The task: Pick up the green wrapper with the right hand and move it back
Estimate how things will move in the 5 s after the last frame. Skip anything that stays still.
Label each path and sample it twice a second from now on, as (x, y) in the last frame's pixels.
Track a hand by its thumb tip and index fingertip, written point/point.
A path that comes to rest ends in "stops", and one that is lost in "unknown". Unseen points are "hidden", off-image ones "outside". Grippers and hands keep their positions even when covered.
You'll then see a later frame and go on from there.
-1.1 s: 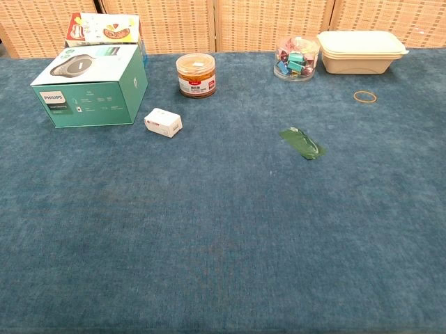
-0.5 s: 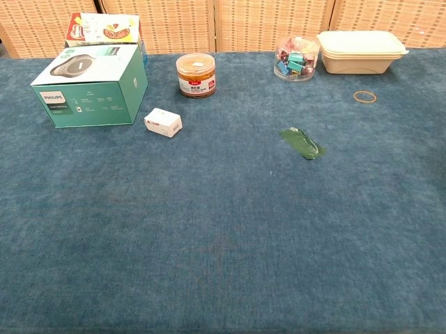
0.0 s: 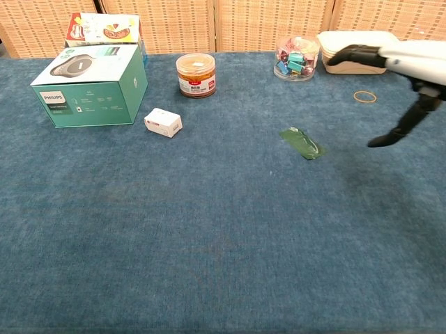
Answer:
right robot hand: (369, 145)/(329, 63) (329, 151)/(291, 80) (309, 158)/(274, 92) (302, 161)/(270, 100) (305, 158)/(276, 101) (310, 153)/(284, 103) (312, 150)/(293, 119) (311, 150)/(302, 135) (312, 150)/(306, 141) stops

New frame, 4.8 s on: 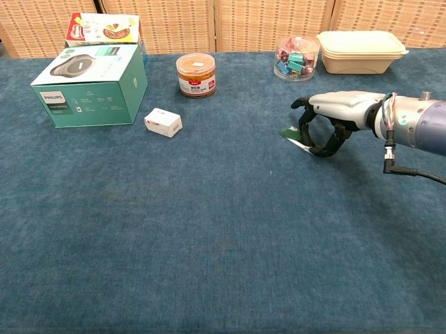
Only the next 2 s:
green wrapper with white underside: (300, 141) (300, 140) (308, 121) (326, 80) (374, 90)
right robot hand: (311, 150)/(307, 144) (311, 148)/(309, 143) (317, 114)/(316, 110) (342, 69)/(345, 51) (391, 74)/(408, 0)

